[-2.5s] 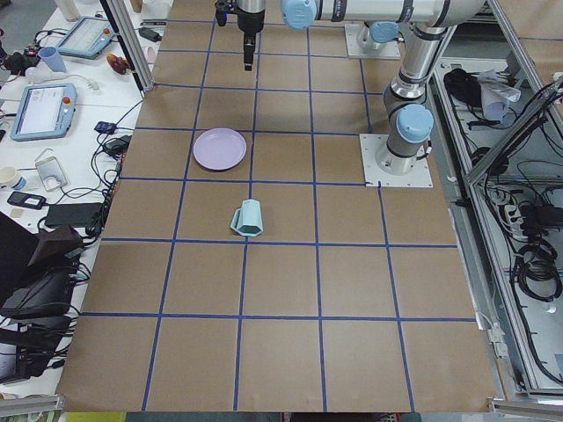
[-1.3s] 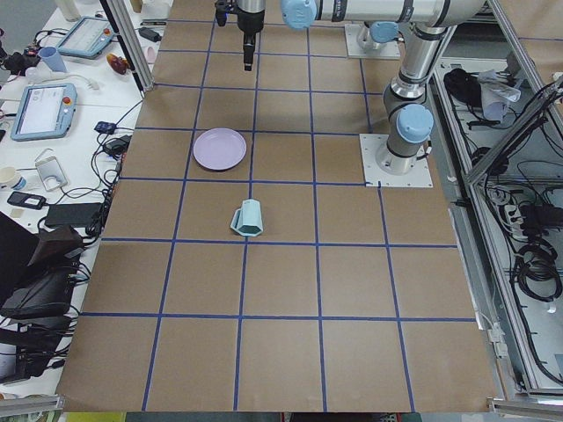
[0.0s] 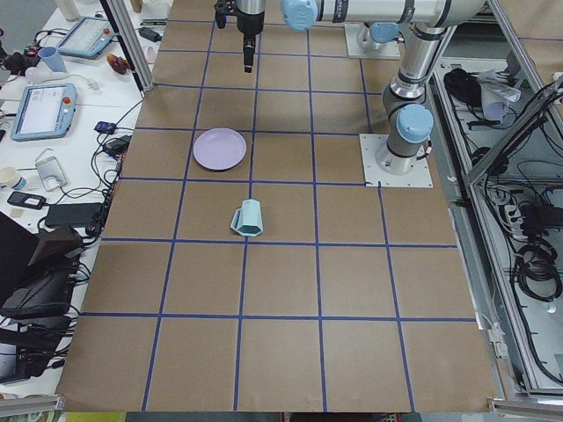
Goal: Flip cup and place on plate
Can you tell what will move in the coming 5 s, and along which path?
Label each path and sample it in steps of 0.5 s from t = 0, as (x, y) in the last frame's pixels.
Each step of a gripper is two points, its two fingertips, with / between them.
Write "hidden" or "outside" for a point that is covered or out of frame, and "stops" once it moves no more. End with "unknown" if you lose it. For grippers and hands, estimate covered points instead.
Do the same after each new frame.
robot's left gripper: (248, 73)/(249, 54) (247, 75)/(248, 56) (247, 95)/(248, 74) (254, 128)/(256, 104) (261, 167)/(261, 139) (263, 200)/(262, 170) (261, 227)/(262, 197) (259, 242)/(258, 212) (255, 250)/(254, 221) (250, 251)/(249, 224) (250, 247)/(249, 222)

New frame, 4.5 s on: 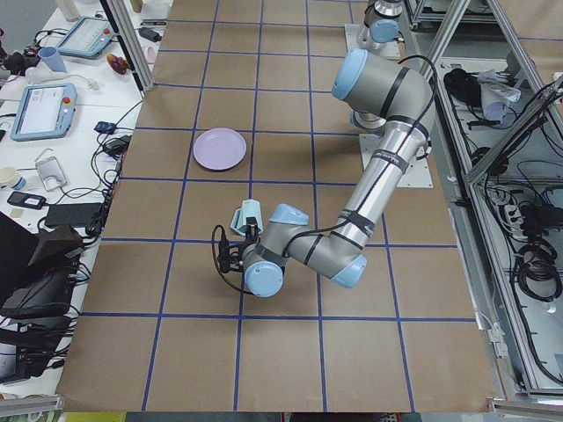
robot's left gripper: (251, 251)/(249, 224) (250, 247)/(249, 222) (249, 241)/(247, 218) (247, 235)/(245, 212) (248, 228)/(246, 206) (248, 223)/(246, 202) (247, 218)/(247, 203) (246, 211)/(246, 208) (245, 209)/(245, 207) (244, 205)/(244, 203) (240, 190)/(240, 188)

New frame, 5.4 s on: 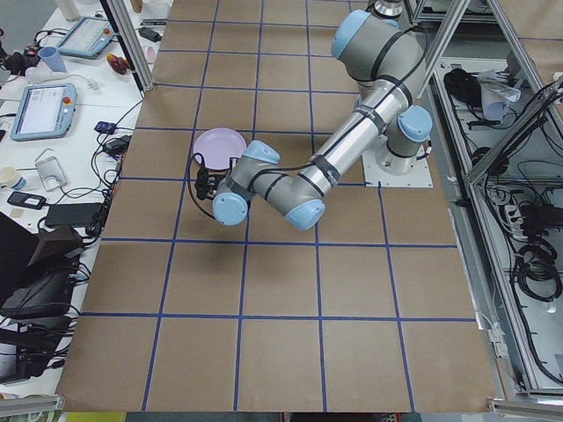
mint green faceted cup: hidden (229, 164) (222, 156) (215, 147) (209, 139) (209, 138) (210, 138) (214, 141) (218, 143) stops
robot's left gripper: (234, 171)/(234, 169) (231, 156)/(231, 155) (225, 142)/(225, 140) (217, 134)/(218, 132) (214, 131)/(215, 130) (215, 130)/(215, 129) (217, 132)/(218, 131) (221, 135)/(222, 134) (224, 137)/(225, 136) (225, 138)/(226, 137) (222, 143)/(231, 131)

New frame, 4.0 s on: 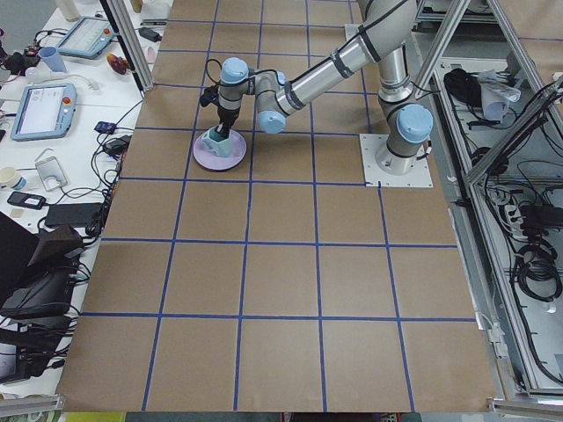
robot's left gripper: (224, 137)/(225, 136) (225, 138)/(226, 137) (222, 143)/(231, 131) (219, 140)/(230, 125) (217, 127)/(226, 110) (227, 106)/(233, 87) (245, 85)/(247, 65) (255, 72)/(258, 55) (256, 70)/(260, 53) (250, 69)/(254, 50) (250, 70)/(253, 51)

